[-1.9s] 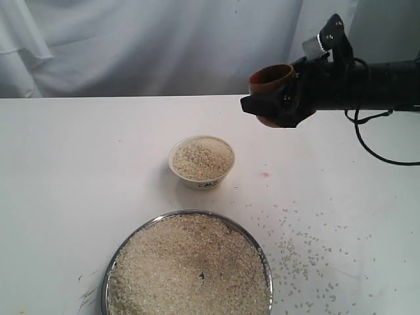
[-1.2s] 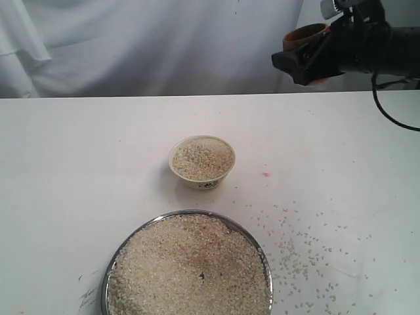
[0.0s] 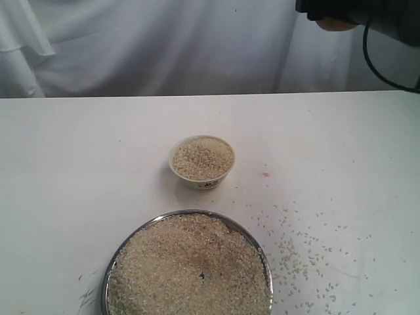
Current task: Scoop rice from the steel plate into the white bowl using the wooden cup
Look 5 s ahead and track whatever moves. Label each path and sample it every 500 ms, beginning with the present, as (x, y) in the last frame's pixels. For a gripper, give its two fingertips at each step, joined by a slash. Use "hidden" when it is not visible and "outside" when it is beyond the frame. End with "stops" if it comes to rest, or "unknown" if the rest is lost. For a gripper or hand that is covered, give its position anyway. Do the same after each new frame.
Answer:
wooden cup: (333, 2) (314, 70) (285, 113) (289, 132) (290, 148) (285, 160) (280, 173) (280, 177) stops
robot's right gripper: outside (281, 63)/(322, 53) (257, 111)/(291, 95) (257, 118)/(290, 104) (260, 147)/(290, 134) (255, 160)/(284, 141) (252, 178)/(279, 160) (252, 177)/(284, 156) (248, 154)/(283, 130) (290, 85)/(303, 77) (362, 27)/(362, 27)

